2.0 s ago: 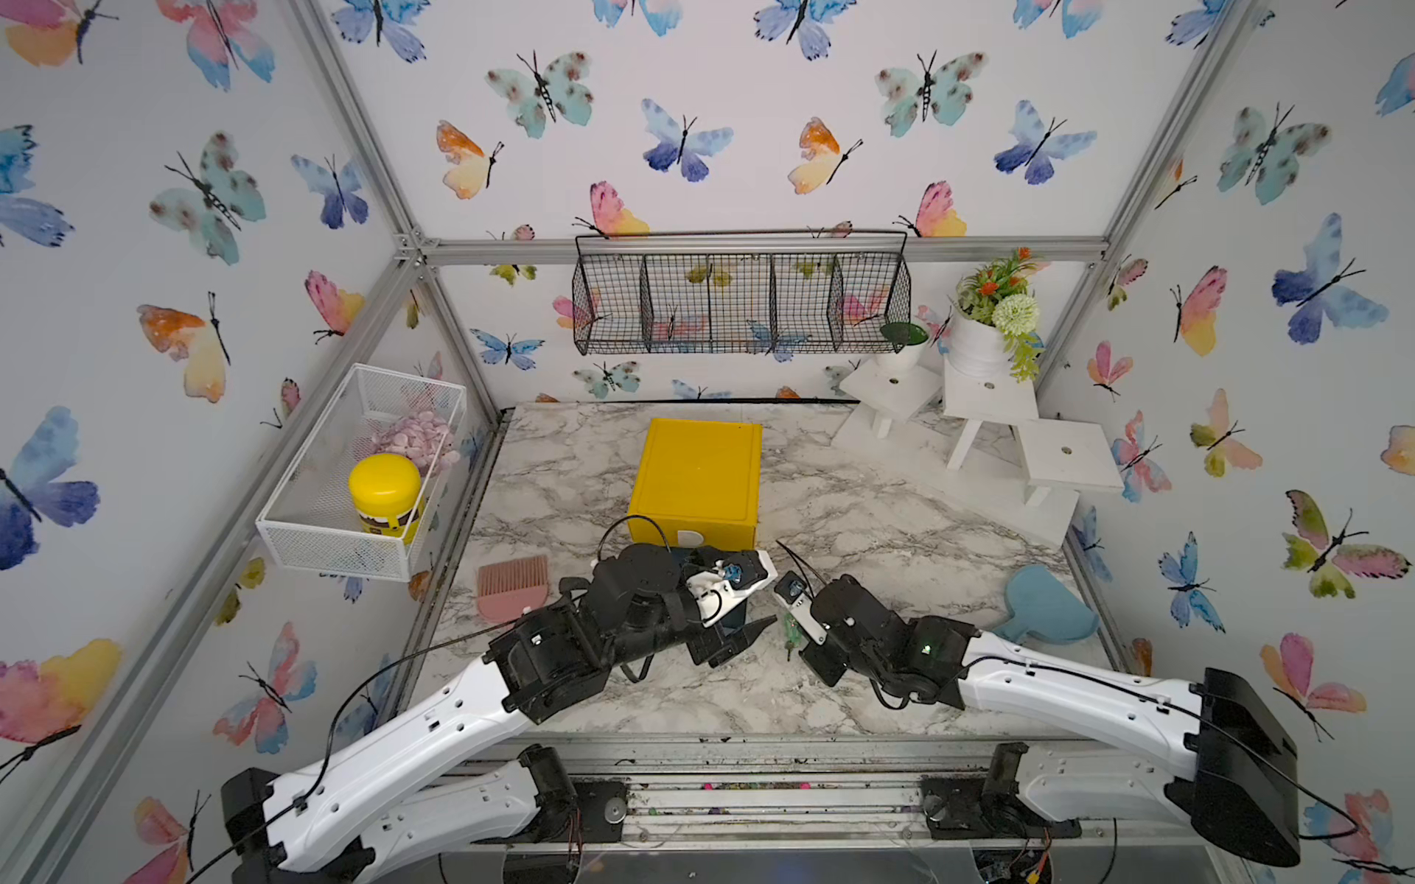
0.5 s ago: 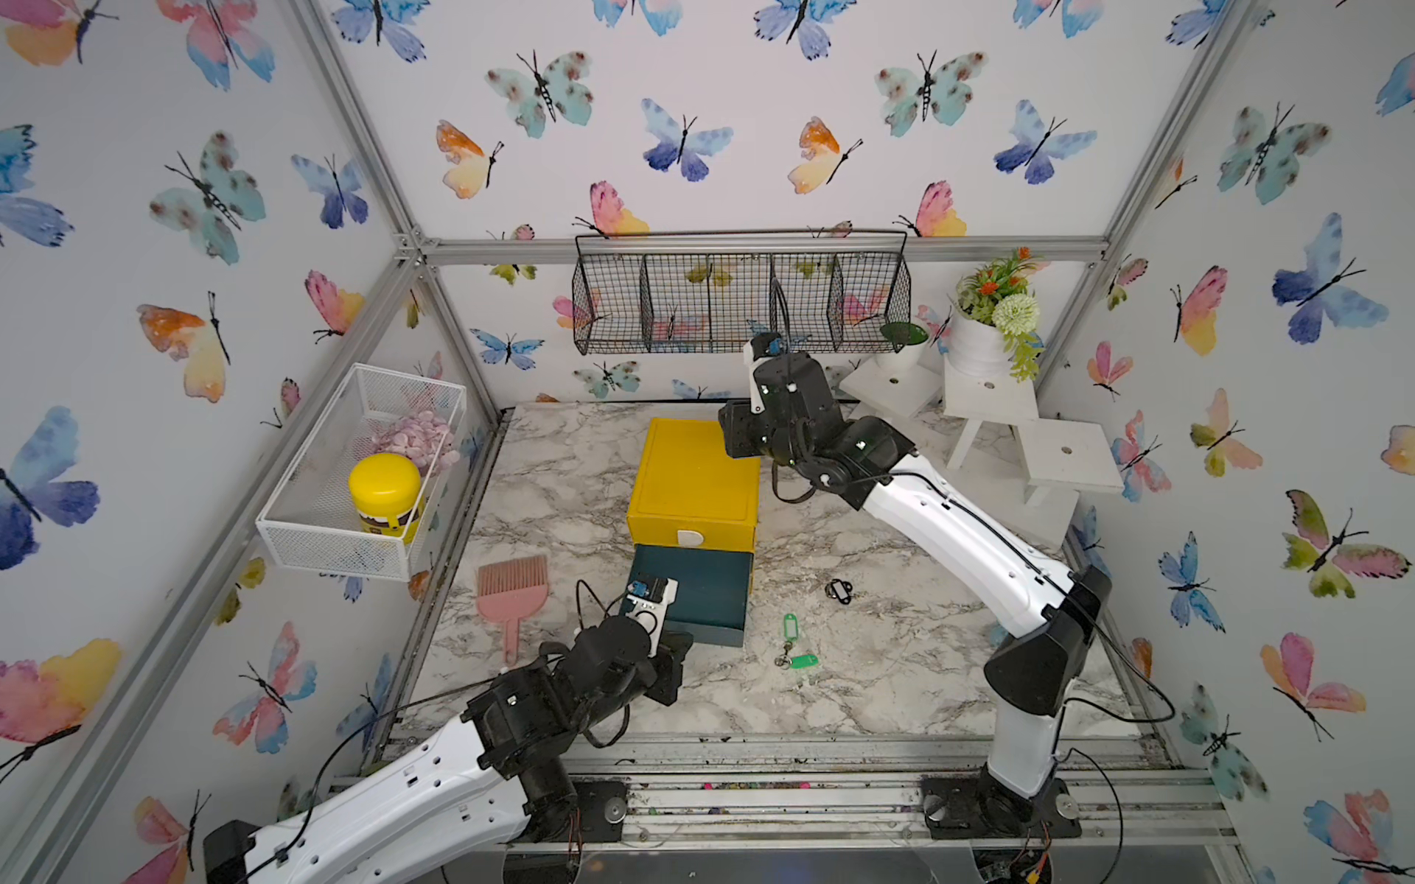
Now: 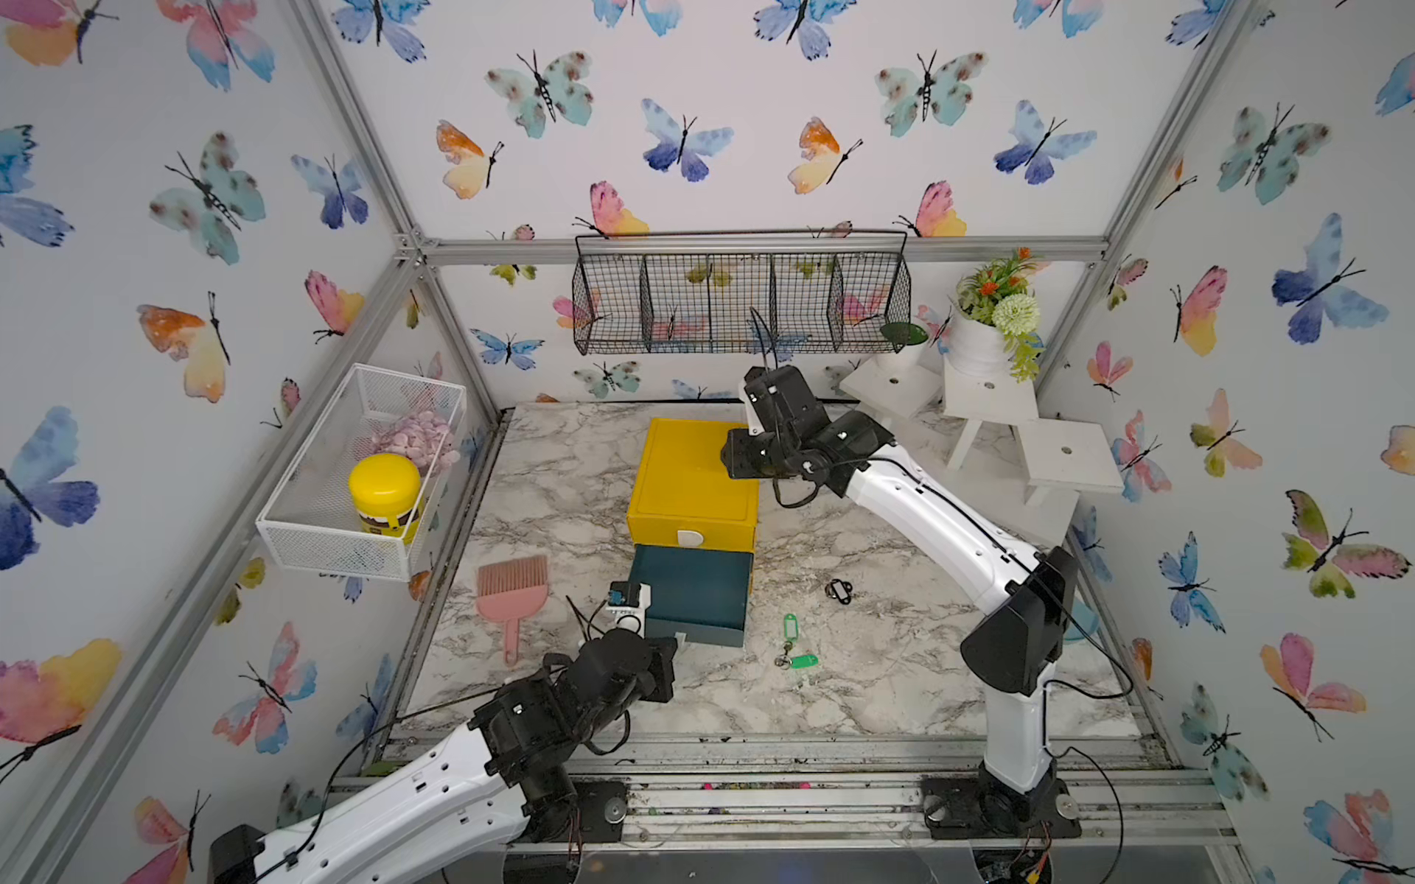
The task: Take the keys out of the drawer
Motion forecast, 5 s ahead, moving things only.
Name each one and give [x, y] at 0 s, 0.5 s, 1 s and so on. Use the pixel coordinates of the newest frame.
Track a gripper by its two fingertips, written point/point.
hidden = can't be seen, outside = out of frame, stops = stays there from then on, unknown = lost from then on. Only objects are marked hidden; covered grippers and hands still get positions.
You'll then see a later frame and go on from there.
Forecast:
teal drawer: [688, 594] [689, 576] [691, 554] [696, 530] [702, 517] [703, 512] stops
robot's left gripper: [670, 642]/[671, 642] [668, 628]/[669, 628] [660, 597]/[686, 591] [665, 575]/[690, 567] [666, 567]/[695, 554] [663, 571]/[690, 554] [658, 576]/[675, 559] [667, 562]/[680, 542] [653, 556]/[667, 534] [656, 531]/[682, 541] [698, 580]/[705, 614]

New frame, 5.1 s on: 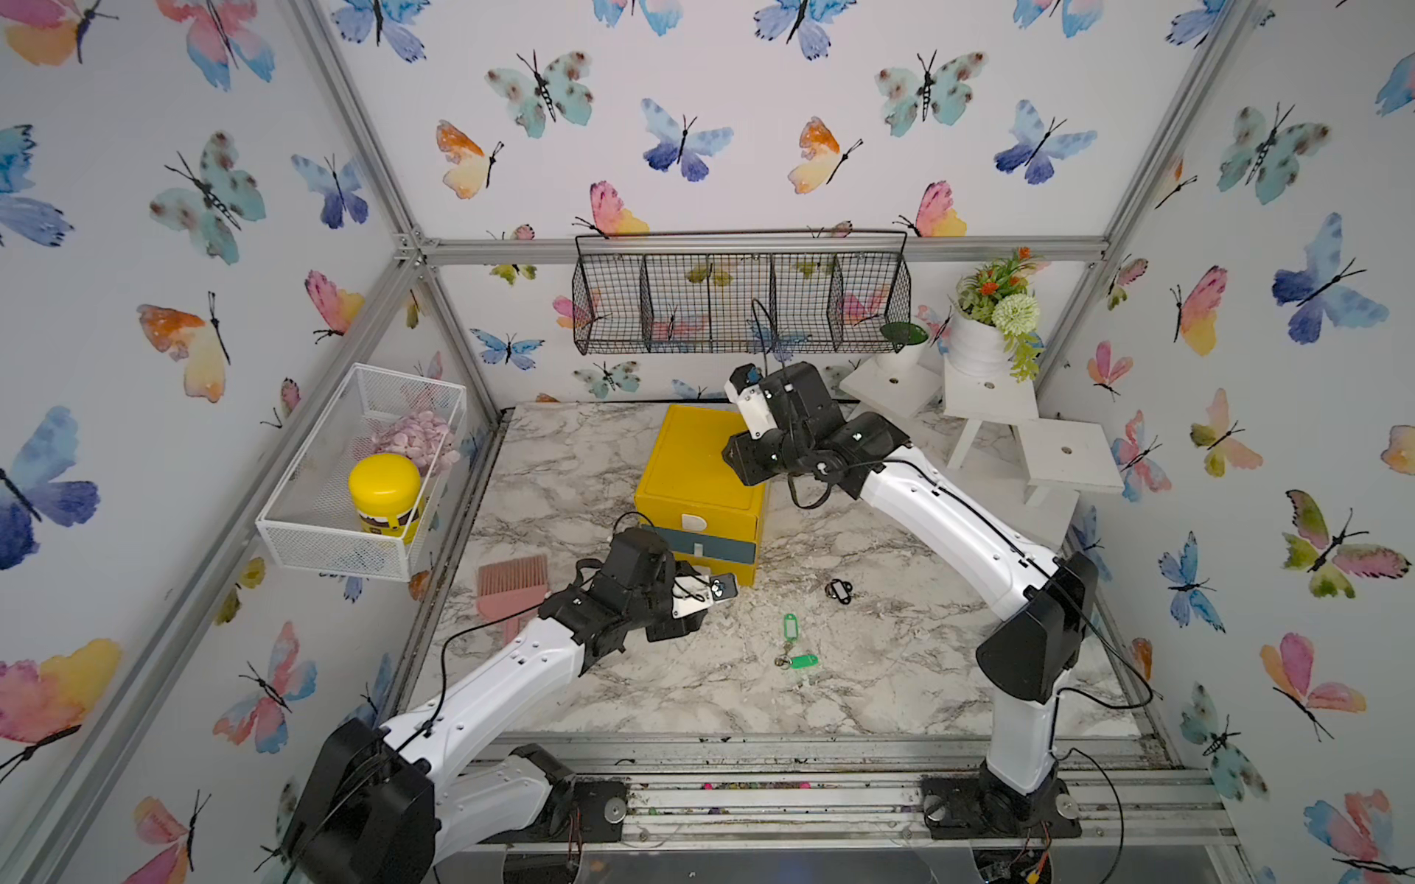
yellow drawer: [705, 528] [705, 528] [705, 528] [705, 528] [702, 549] [696, 586] [695, 594] stops
robot's left gripper: [698, 577]/[704, 610] [702, 561]/[708, 591] [701, 560]/[707, 590] [700, 562]/[706, 591] [696, 571]/[700, 599] [686, 618]/[689, 649] [675, 632]/[682, 668] [655, 590]/[678, 632] [632, 555]/[674, 598] [636, 592]/[682, 608] [598, 591]/[630, 569]
robot's right gripper: [721, 453]/[739, 447] [719, 456]/[736, 449] [718, 451]/[736, 444] [720, 455]/[736, 449] [719, 459]/[736, 453] [711, 462]/[728, 456] [709, 463]/[725, 457] [709, 446]/[724, 440] [710, 550]/[718, 532] [710, 593]/[712, 573] [696, 612]/[697, 595]

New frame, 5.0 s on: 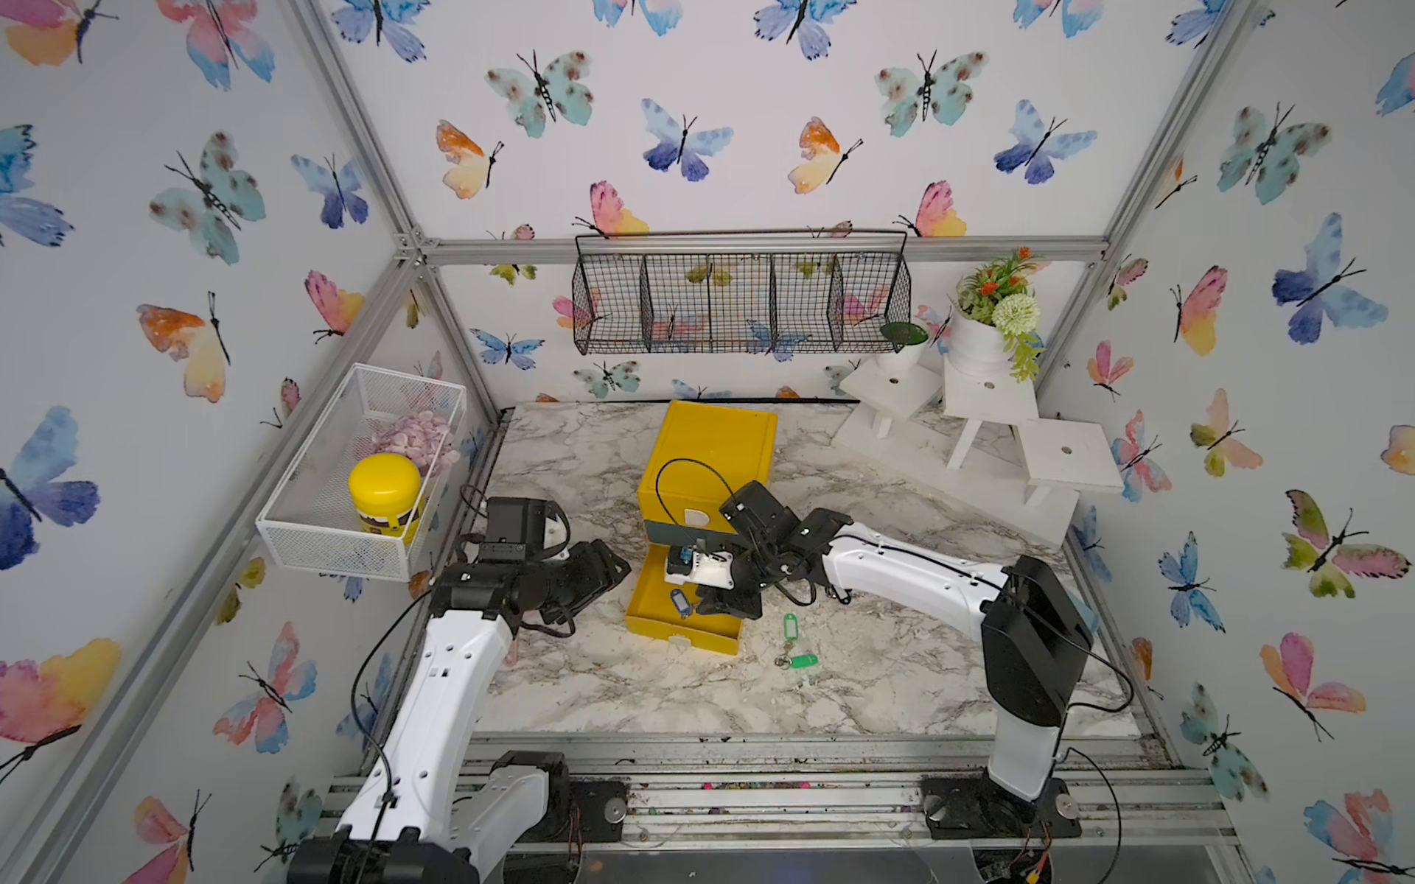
robot's right gripper: [696, 613]/[696, 597] [689, 619]/[690, 601] [675, 616]/[676, 594] [679, 604]/[681, 585] [681, 608]/[683, 591] [685, 624]/[686, 607] [677, 606]/[679, 589] [672, 596]/[675, 581] stops

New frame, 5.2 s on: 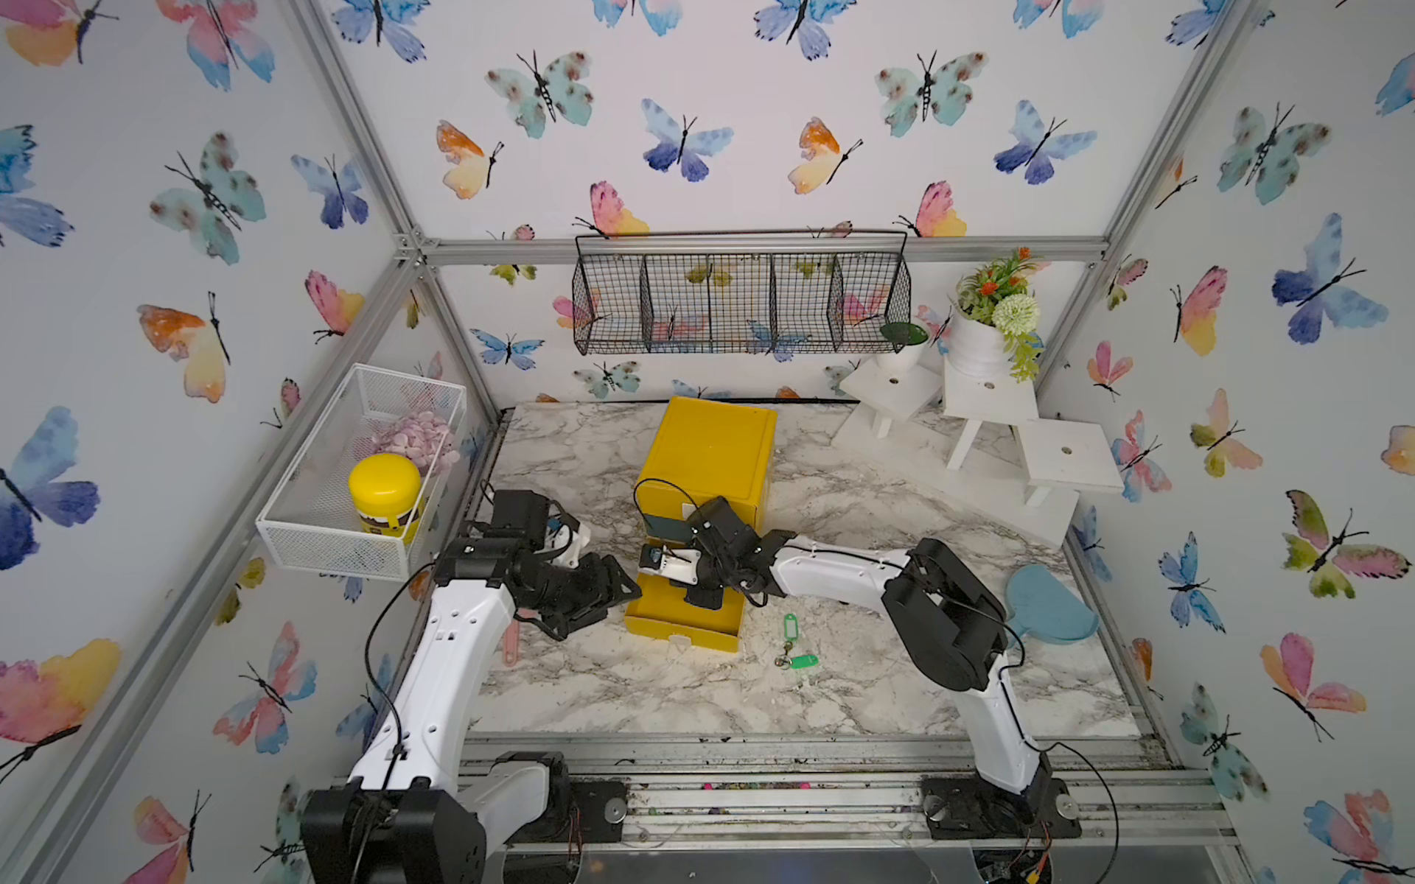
robot's left gripper: [608, 612]/[640, 593] [606, 600]/[638, 581] [652, 552]/[685, 551] [688, 536]/[721, 546] [679, 534]/[713, 545] [658, 544]/[696, 555] [625, 558]/[668, 567] [601, 553]/[647, 556] [586, 547]/[633, 547] stops
robot's right gripper: [668, 581]/[668, 580] [671, 570]/[671, 568] [725, 563]/[726, 561] [801, 591]/[802, 591] [866, 608]/[867, 609] [826, 576]/[845, 578] [747, 569]/[755, 560] [726, 571]/[729, 564] [719, 567]/[722, 560] [716, 580]/[719, 571] [704, 590]/[707, 581]

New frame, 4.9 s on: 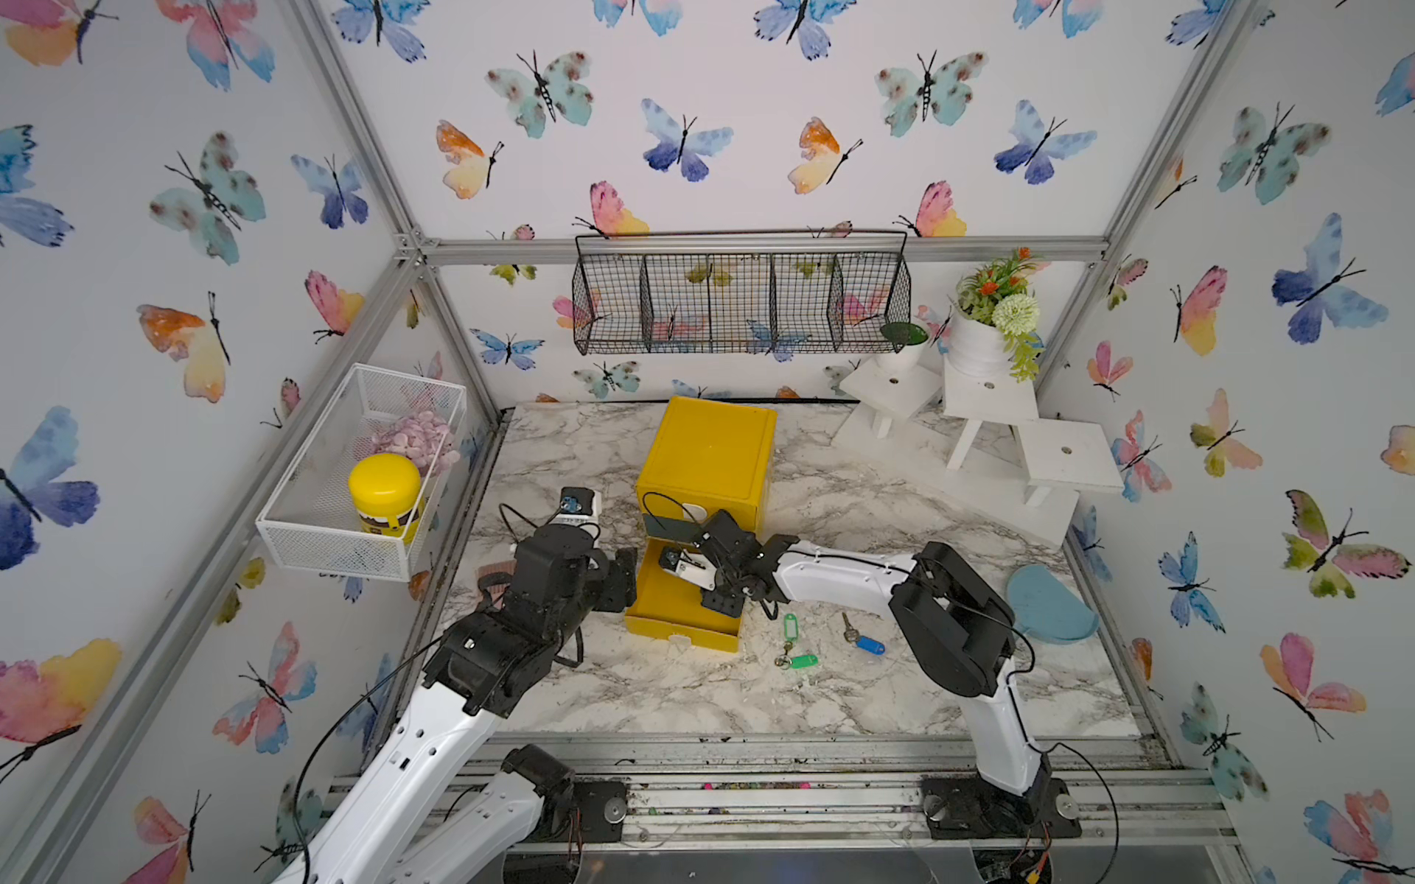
robot's left gripper: [584, 549]/[632, 552] [584, 547]/[633, 552] [585, 542]/[634, 548] [584, 541]/[633, 547] [581, 541]/[630, 547] [579, 541]/[629, 547] [577, 543]/[628, 549] [577, 544]/[627, 549] [577, 544]/[627, 550] [611, 532]/[656, 546] [683, 534]/[712, 563]
robot's right gripper: [706, 587]/[709, 578] [684, 593]/[687, 584] [674, 573]/[677, 566] [702, 582]/[706, 575] [700, 579]/[706, 568] [693, 575]/[705, 554] [694, 585]/[708, 563] [700, 582]/[705, 576] [696, 574]/[697, 573] [710, 539]/[711, 538] [820, 577]/[821, 577]

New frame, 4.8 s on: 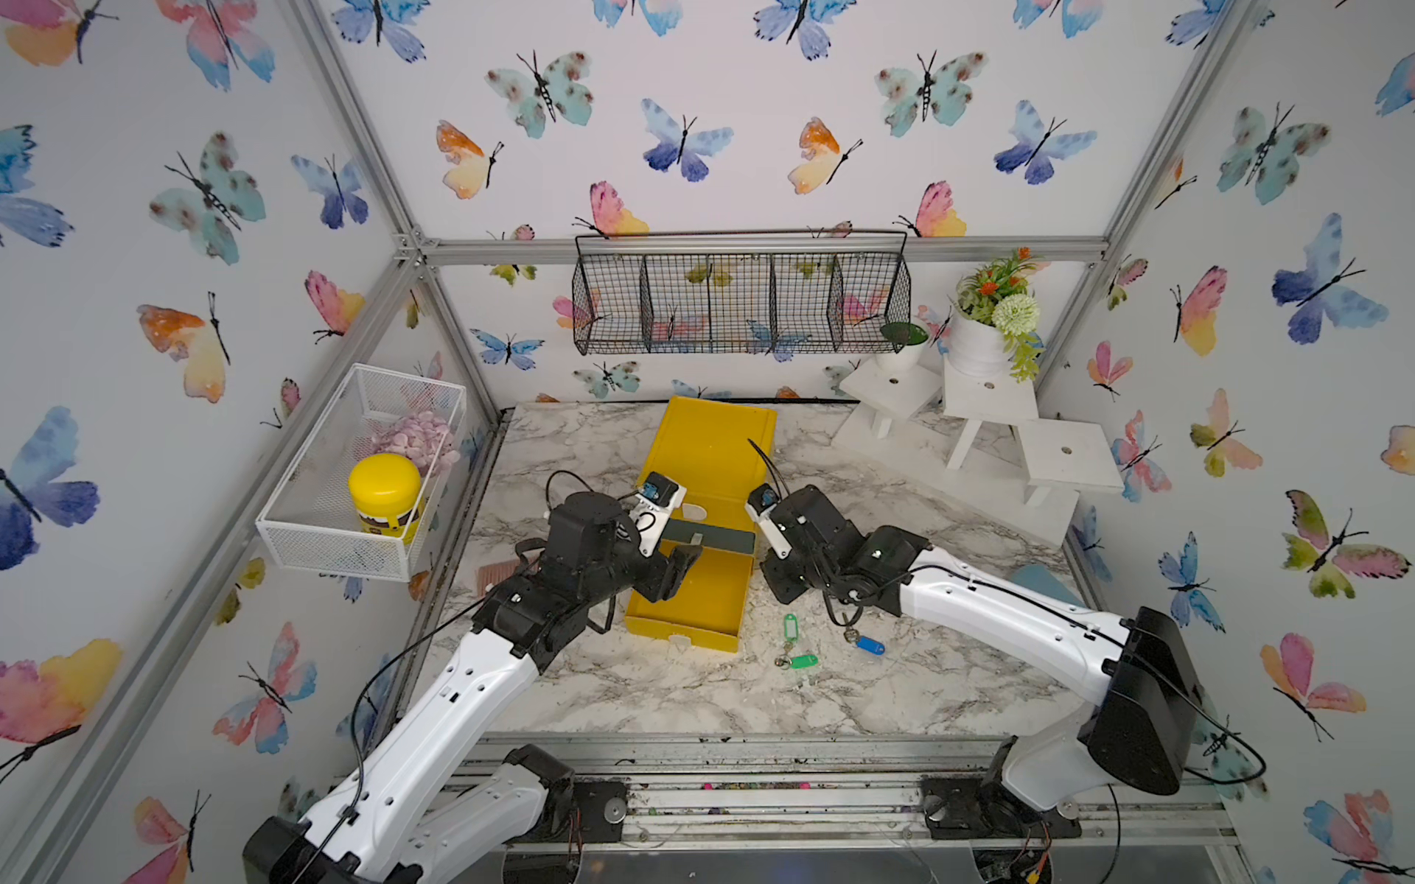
yellow drawer: [688, 594] [688, 594] [688, 594] [688, 594] [690, 587] [698, 559] [706, 528] stops
robot's left gripper: [663, 524]/[697, 548] [704, 559]/[725, 595] [704, 610]/[709, 627] [692, 661]/[692, 663] [696, 641]/[696, 642] [707, 594]/[707, 595] [712, 562]/[714, 566] [705, 546]/[715, 558] [582, 468]/[610, 474] [560, 537]/[585, 539] [565, 516]/[590, 519]
robot's right gripper: [771, 557]/[772, 556] [859, 597]/[860, 597] [841, 575]/[859, 575] [768, 422]/[784, 419] [740, 449]/[750, 442] [737, 451]/[746, 443] [740, 451]/[748, 444] [740, 448]/[751, 439] [892, 381]/[924, 377] [933, 539]/[968, 540] [928, 534]/[962, 535]

